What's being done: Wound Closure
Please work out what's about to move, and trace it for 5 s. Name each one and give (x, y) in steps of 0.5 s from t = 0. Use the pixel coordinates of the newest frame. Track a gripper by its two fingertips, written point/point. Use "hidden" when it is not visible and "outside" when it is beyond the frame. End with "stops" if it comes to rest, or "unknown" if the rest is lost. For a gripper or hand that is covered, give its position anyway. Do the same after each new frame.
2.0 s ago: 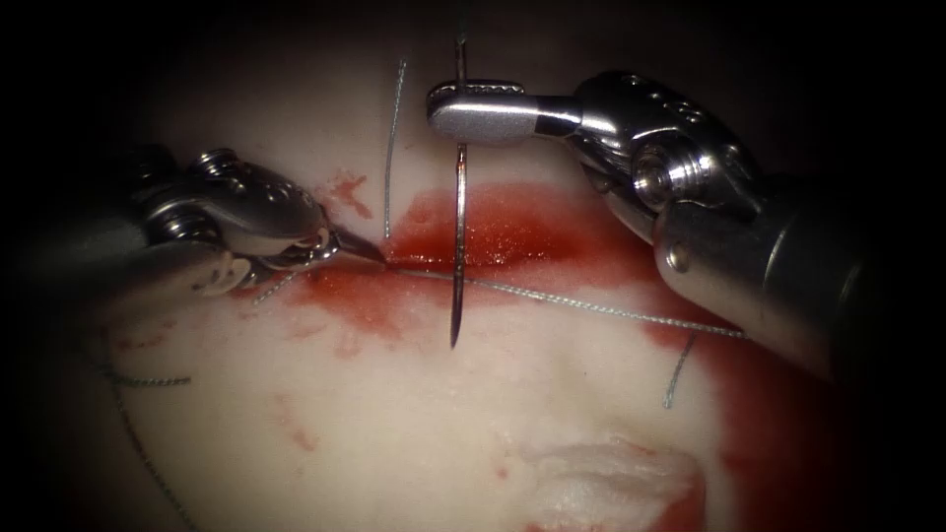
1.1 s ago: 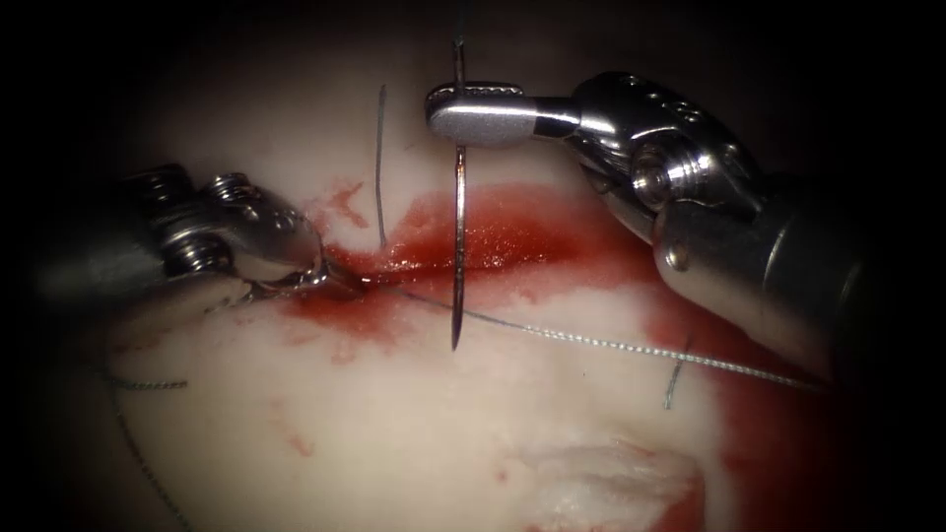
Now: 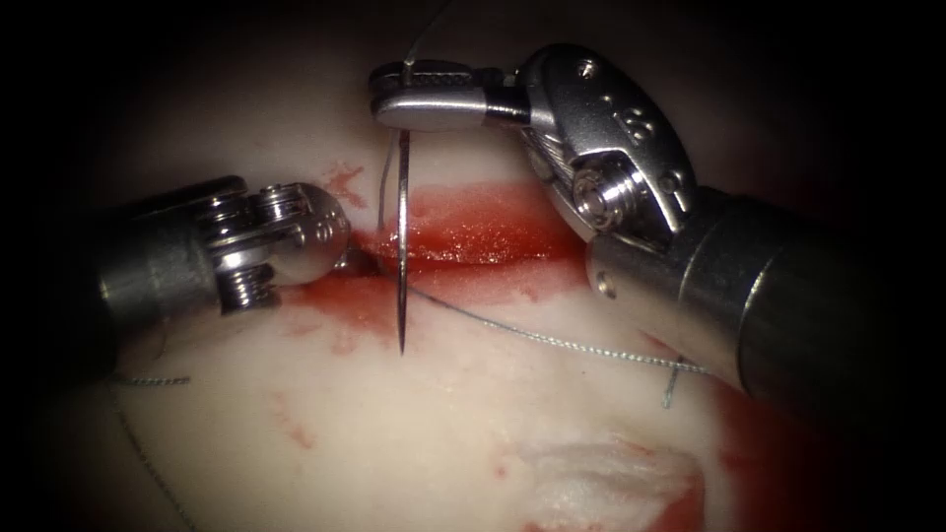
curved suture needle: (404, 207) (412, 197) (412, 179) (408, 179) (406, 173) (401, 156) (396, 139) (392, 162) (389, 185) (385, 188) (375, 189)
braided suture thread: (461, 310) (466, 332) (466, 330) (458, 281) (451, 257) (460, 246) (470, 235) stops
left gripper: (381, 266)/(374, 275) (377, 288)/(367, 296) (372, 284)/(362, 291) (358, 269)/(349, 273) (343, 273)/(334, 278) (349, 268)/(340, 273) (355, 263)/(346, 267) (349, 263)/(340, 267) stops
right gripper: (371, 78)/(374, 108) (380, 68)/(386, 99) (381, 53)/(387, 83) (378, 52)/(383, 80) (377, 46)/(381, 75) (370, 33)/(373, 63) (364, 19)/(365, 50) (358, 44)/(361, 75) (353, 69)/(356, 99) (345, 73)/(349, 101) (338, 76)/(343, 104)

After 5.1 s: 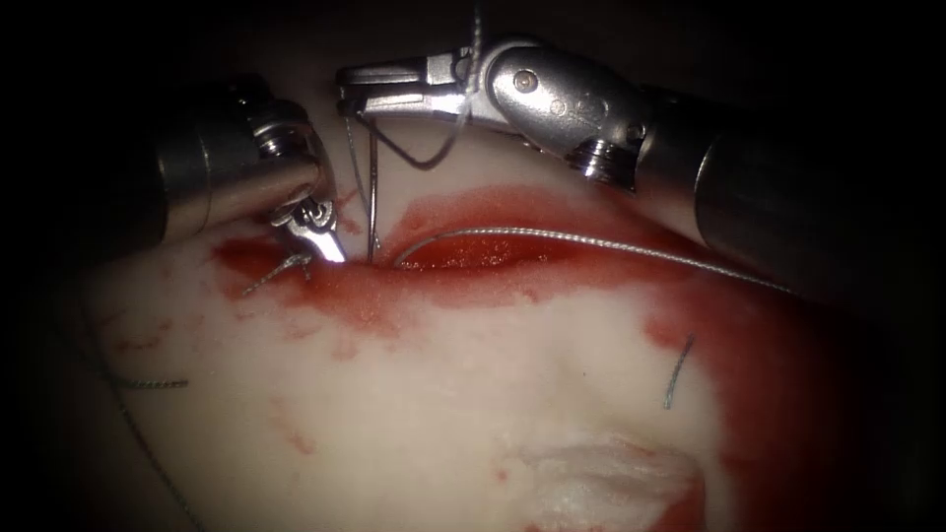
curved suture needle: (372, 189) (384, 197) (392, 202) (383, 194) (378, 194) (384, 205) (381, 210) (388, 196) (390, 187) (401, 188) (401, 184)
braided suture thread: (466, 232) (468, 234) (470, 234) (470, 230) (469, 235) (466, 248) (466, 261) (466, 244) (469, 241) (474, 246) (475, 247)
right gripper: (337, 77)/(341, 105) (342, 86)/(347, 114) (344, 91)/(350, 119) (338, 83)/(342, 112) (337, 88)/(342, 118) (346, 110)/(351, 139) (343, 121)/(350, 150) (351, 91)/(357, 120) (358, 69)/(363, 99) (368, 68)/(373, 98) (368, 61)/(372, 90)

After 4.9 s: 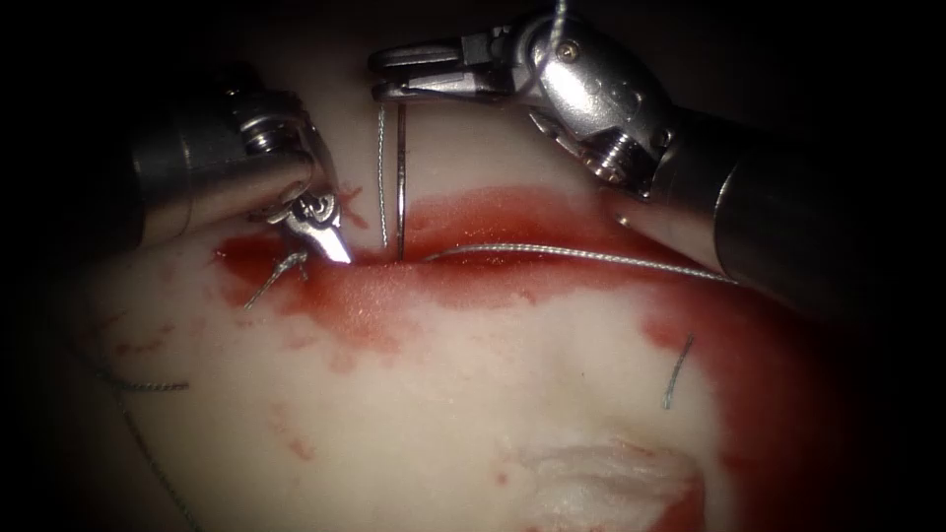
curved suture needle: (402, 185) (395, 183) (394, 181) (394, 184) (395, 189) (396, 191) (396, 192) (399, 201) (406, 212) stops
braided suture thread: (476, 248) (473, 242) (473, 250) (473, 258) (473, 263) (473, 269) (473, 275) (466, 273) (458, 282) (455, 275) (456, 267)
left gripper: (355, 265)/(346, 269) (356, 265)/(347, 269) (358, 266)/(349, 271) (360, 268)/(351, 273) (363, 270)/(354, 275) (367, 276)/(358, 281) (370, 278)/(361, 282) (368, 276)/(359, 281) (378, 255)/(369, 263) (351, 180)/(343, 195) (330, 190)/(324, 210)
right gripper: (370, 61)/(374, 90) (364, 61)/(367, 92) (365, 55)/(368, 87) (365, 58)/(369, 89) (362, 67)/(368, 100) (361, 71)/(365, 103) (359, 74)/(364, 103) (358, 83)/(364, 112) (366, 104)/(372, 130) (378, 124)/(381, 141) (384, 150)/(385, 160)

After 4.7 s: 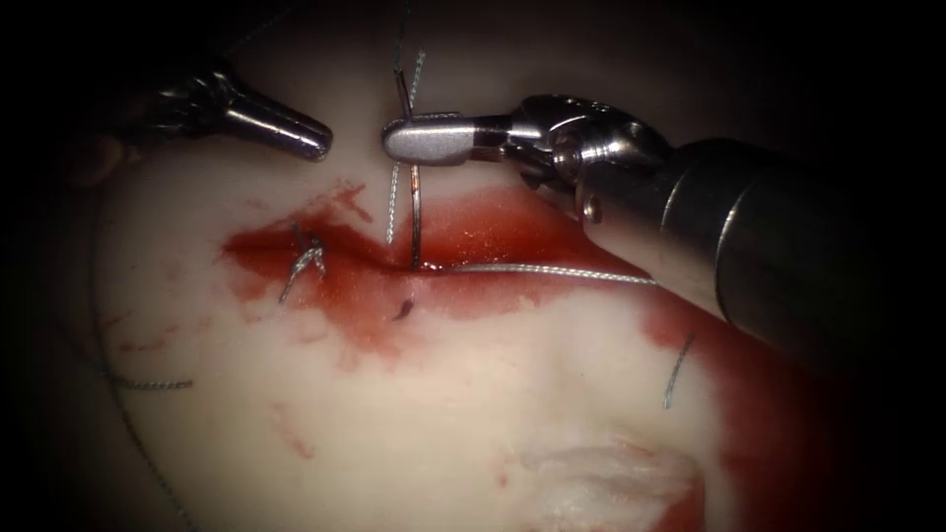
curved suture needle: (414, 197) (410, 216) (406, 236) (388, 255) (373, 267) (362, 272) (350, 278) (343, 265) (301, 218) (232, 157) (221, 119)
braided suture thread: (455, 267) (457, 267) (458, 267) (453, 270) (442, 263) (427, 249) (412, 235) (421, 227) (422, 227) (408, 229) (400, 248)
left gripper: (331, 136)/(324, 155) (330, 226)/(324, 247) (328, 316)/(324, 338) (336, 283)/(334, 359) (353, 266)/(351, 352) (375, 280)/(371, 337) (398, 294)/(391, 322) (372, 184)/(373, 211) (288, 91)/(295, 120) (186, 64)/(192, 85) (153, 43)/(158, 61)
right gripper: (383, 132)/(384, 143) (385, 162)/(385, 172) (387, 192)/(386, 200) (372, 212)/(370, 219) (368, 204)/(365, 221) (375, 179)/(369, 214) (382, 155)/(374, 206) (411, 89)/(402, 157) (384, 134)/(379, 190) (309, 272)/(311, 294) (359, 418)/(366, 436)

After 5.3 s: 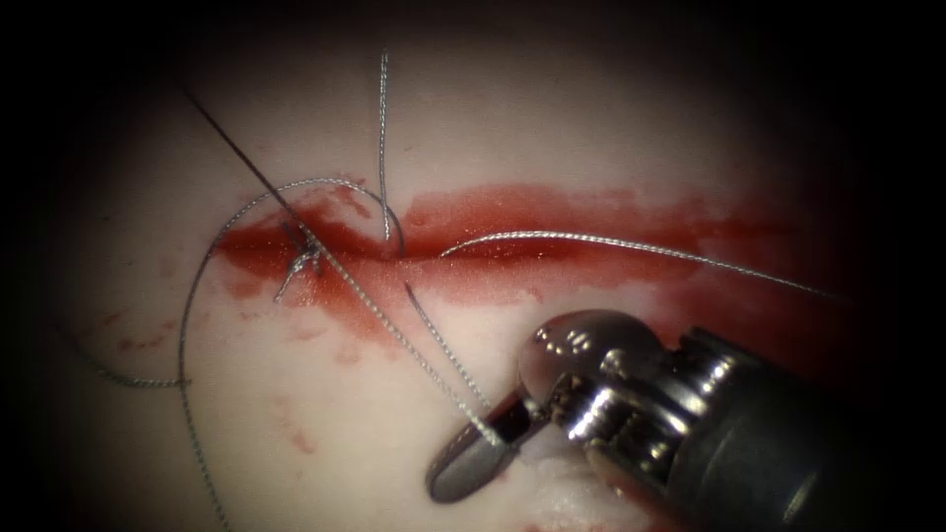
curved suture needle: (236, 152) (234, 148) (210, 120) (187, 92) hidden hidden hidden hidden hidden hidden hidden
braided suture thread: (402, 266) (421, 290) (437, 296) (452, 302) (448, 308) (440, 310) (431, 299) (416, 275) (413, 281) (386, 267) (366, 253)
left gripper: (160, 62)/(166, 80) (145, 77)/(151, 95) outside outside outside outside outside outside outside outside outside
right gripper: (429, 479)/(438, 498) (608, 513)/(618, 530) outside outside (673, 179)/(730, 241) (571, 192)/(596, 228) (423, 221)/(426, 235) (387, 238)/(390, 252) (373, 235)/(376, 249) (343, 235)/(348, 247) (321, 207)/(327, 220)

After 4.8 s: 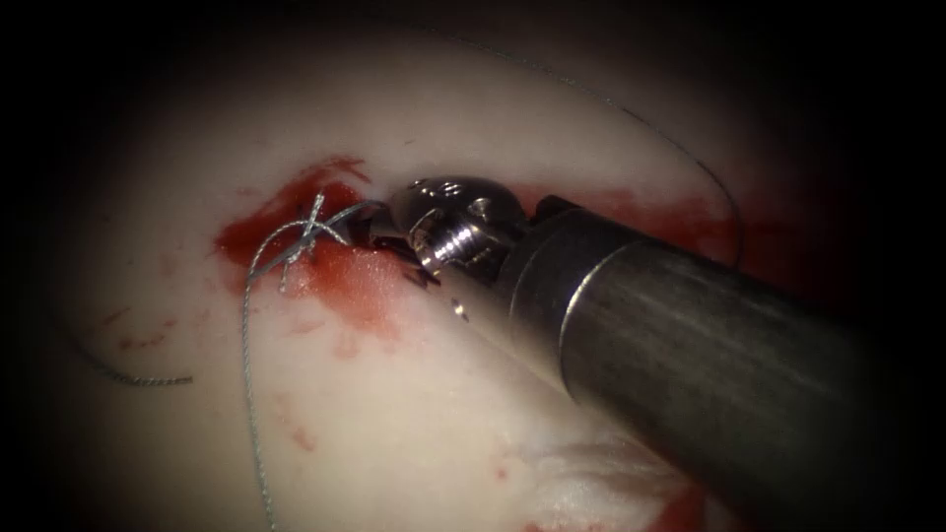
curved suture needle: hidden hidden hidden (59, 306) (89, 328) (92, 321) (96, 315) stops
braided suture thread: (347, 244) (393, 266) (417, 278) (421, 279) (418, 281) (421, 278) (458, 296) (466, 307) (460, 312) (455, 316) (421, 290)
left gripper: outside outside outside (130, 356)/(123, 381) (151, 393)/(143, 418) (154, 384)/(146, 408) (145, 377)/(139, 399) stops
right gripper: (330, 223)/(336, 236) (309, 183)/(314, 196) (373, 163)/(371, 194) (480, 215)/(480, 270) (498, 296)/(495, 356) (503, 306)/(508, 321) (730, 405)/(738, 420) (794, 436)/(801, 451) (705, 315)/(702, 367) (613, 218)/(597, 300) (486, 286)/(475, 335)

